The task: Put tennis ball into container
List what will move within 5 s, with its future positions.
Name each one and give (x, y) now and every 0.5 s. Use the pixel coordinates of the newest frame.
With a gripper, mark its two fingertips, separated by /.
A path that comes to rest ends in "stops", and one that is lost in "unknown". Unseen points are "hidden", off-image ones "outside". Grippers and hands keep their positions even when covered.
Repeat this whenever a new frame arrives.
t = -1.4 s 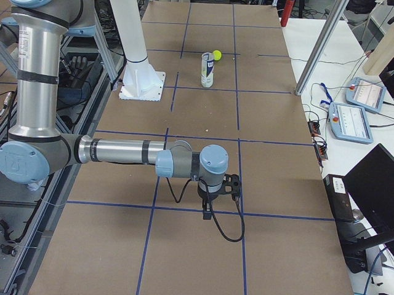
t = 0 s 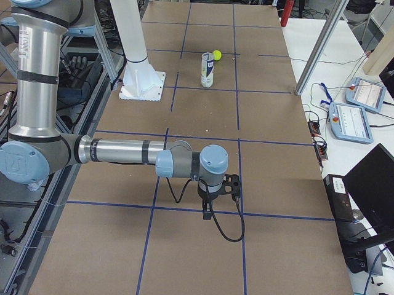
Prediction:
yellow tennis ball: (217, 55) (217, 55) (217, 55) (217, 55) (217, 55) (217, 55) (217, 55) (217, 51) (216, 45) (215, 37) (214, 29)
right gripper: outside outside outside (227, 31)/(227, 27) (222, 46)/(221, 42) (220, 52)/(219, 48) (218, 58)/(217, 52) (218, 55)/(216, 50) (217, 49)/(216, 43) (216, 41)/(214, 36) (216, 33)/(212, 28)

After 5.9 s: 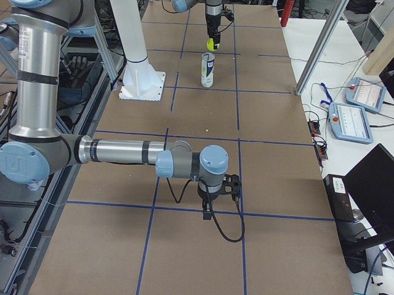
yellow tennis ball: (212, 45) (211, 50) (209, 71) (207, 81) stops
right gripper: (215, 49)/(211, 44) (214, 51)/(209, 45) (214, 51)/(209, 44) (218, 44)/(213, 37) (225, 30)/(222, 25) (233, 16)/(231, 12) (237, 9)/(236, 6) outside outside outside outside

